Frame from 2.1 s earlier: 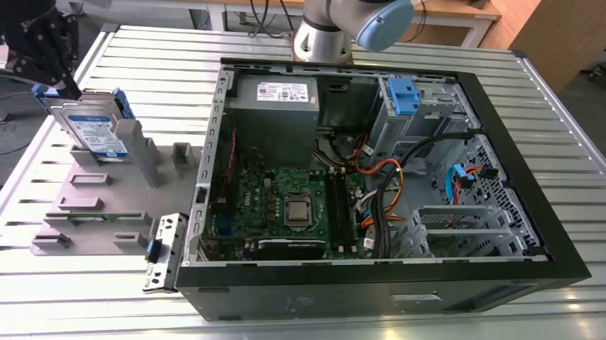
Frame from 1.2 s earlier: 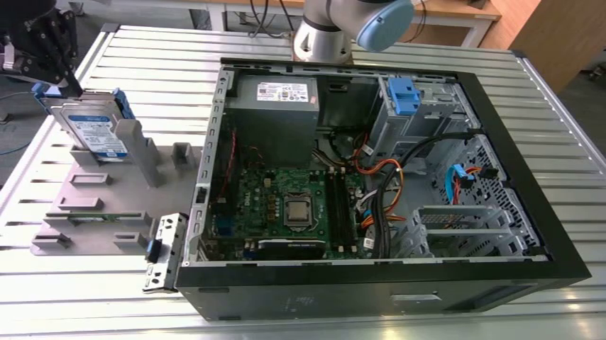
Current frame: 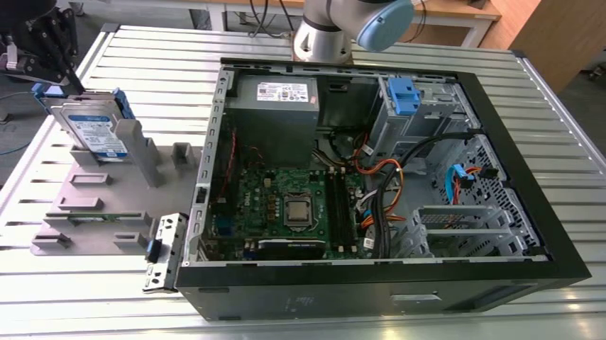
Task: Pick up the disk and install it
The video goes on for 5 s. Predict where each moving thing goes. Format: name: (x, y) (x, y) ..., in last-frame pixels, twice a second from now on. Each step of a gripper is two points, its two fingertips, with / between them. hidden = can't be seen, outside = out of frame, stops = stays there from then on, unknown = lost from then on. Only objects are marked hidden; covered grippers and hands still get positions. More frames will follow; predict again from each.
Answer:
gripper: (76, 92)/(76, 92) (79, 92)/(79, 92) (79, 92)/(79, 92) (80, 91)/(78, 94) (82, 85)/(75, 99) (84, 80)/(71, 102) (85, 80)/(72, 104) (86, 83)/(74, 108) (87, 88)/(77, 112) (90, 92)/(80, 116) (91, 95)/(82, 119)

